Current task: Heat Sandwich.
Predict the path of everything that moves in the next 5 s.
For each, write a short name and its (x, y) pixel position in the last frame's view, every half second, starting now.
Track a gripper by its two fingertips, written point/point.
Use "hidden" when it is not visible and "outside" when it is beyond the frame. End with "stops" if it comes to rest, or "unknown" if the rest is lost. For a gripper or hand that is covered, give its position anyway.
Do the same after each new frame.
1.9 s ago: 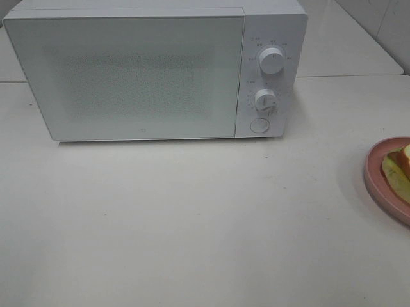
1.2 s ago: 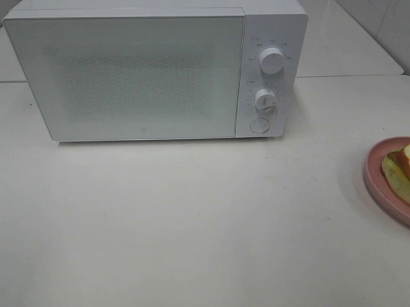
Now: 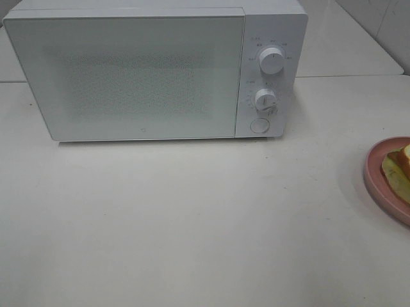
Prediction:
black robot gripper: outside outside (378, 82)/(381, 72) (351, 97)/(354, 86) (316, 113)/(319, 102) (283, 127)/(286, 115) (277, 137)/(281, 128) (281, 134)/(286, 129) (287, 132)/(291, 138) (289, 154)/(291, 163) (292, 149)/(294, 157)

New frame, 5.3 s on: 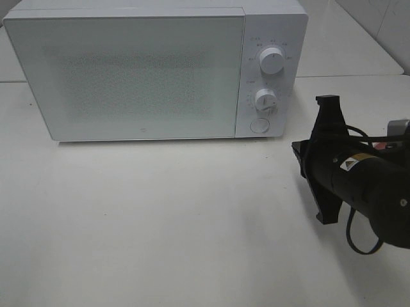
white microwave door: (133, 78) (133, 78) (133, 78) (133, 78) (133, 78) (131, 83) (111, 112) (78, 142) (64, 152) stops
black robot gripper: (293, 145)/(296, 152) (278, 134)/(280, 140) (264, 124)/(266, 130) (260, 123)/(262, 128) (260, 124)/(261, 129) (255, 123)/(257, 129) (253, 123)/(254, 129) (253, 123)/(254, 129) (254, 127)/(255, 132) (252, 133)/(254, 138) (262, 150)/(266, 153)

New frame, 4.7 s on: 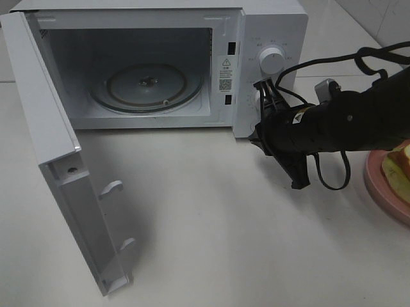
black robot gripper: (250, 136)/(253, 141) (270, 159)/(275, 161) (291, 184)/(299, 183) (284, 193)/(313, 187) (340, 190)/(368, 180) (352, 191)/(379, 179) (355, 193)/(379, 181) (363, 196)/(381, 185) (371, 200)/(383, 190) (374, 200)/(383, 191) (376, 200)/(385, 192)

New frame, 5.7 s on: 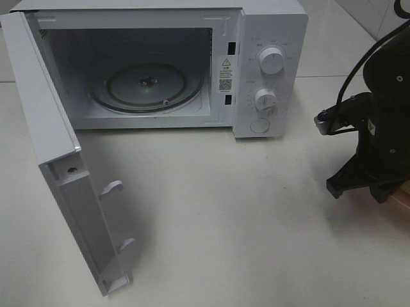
pink plate with sandwich: (407, 170) (406, 173) (404, 183) (397, 183) (379, 174) (348, 163) (307, 154) (272, 155) (247, 166) (241, 167) (226, 165)
black robot gripper: (379, 200)/(387, 193) (376, 209)/(384, 201) (376, 225)/(384, 216) (379, 230)/(385, 220) (378, 224)/(382, 214) (368, 212)/(370, 201) (350, 198)/(351, 188) (327, 195)/(328, 185) (309, 202)/(310, 192) (303, 202)/(305, 192) (284, 197)/(285, 188)

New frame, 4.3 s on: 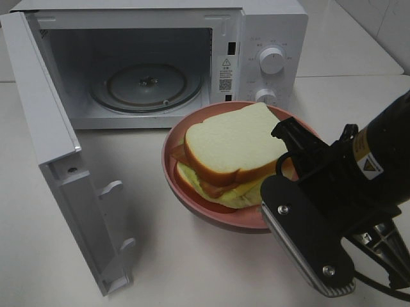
pink plate with sandwich: (243, 166) (239, 169) (206, 160) (180, 149) (163, 137) (148, 126) (139, 117) (138, 104) (146, 91) (151, 82) (150, 81)
black robot gripper: (306, 202)/(307, 192) (299, 203)/(300, 193) (261, 190)/(262, 180) (231, 176)/(232, 168) (211, 163)/(213, 155) (196, 153)/(197, 144) (183, 143)/(184, 134) (175, 128)/(176, 120) (174, 115)/(175, 108) (174, 108)/(176, 101) (173, 107)/(174, 98)

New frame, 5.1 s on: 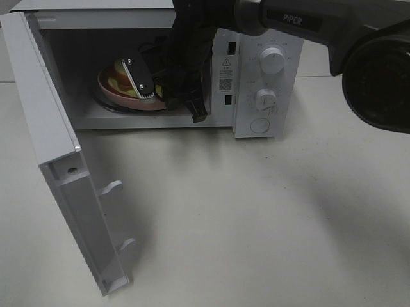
black robot gripper: (173, 107)/(174, 98) (173, 113)/(173, 95) (175, 120)/(176, 99) (179, 121)/(180, 101) (189, 125)/(191, 107) (202, 134)/(208, 119) (214, 142)/(221, 127) (226, 149)/(235, 135) (244, 161)/(255, 147) (283, 186)/(296, 169) (338, 209)/(357, 191)

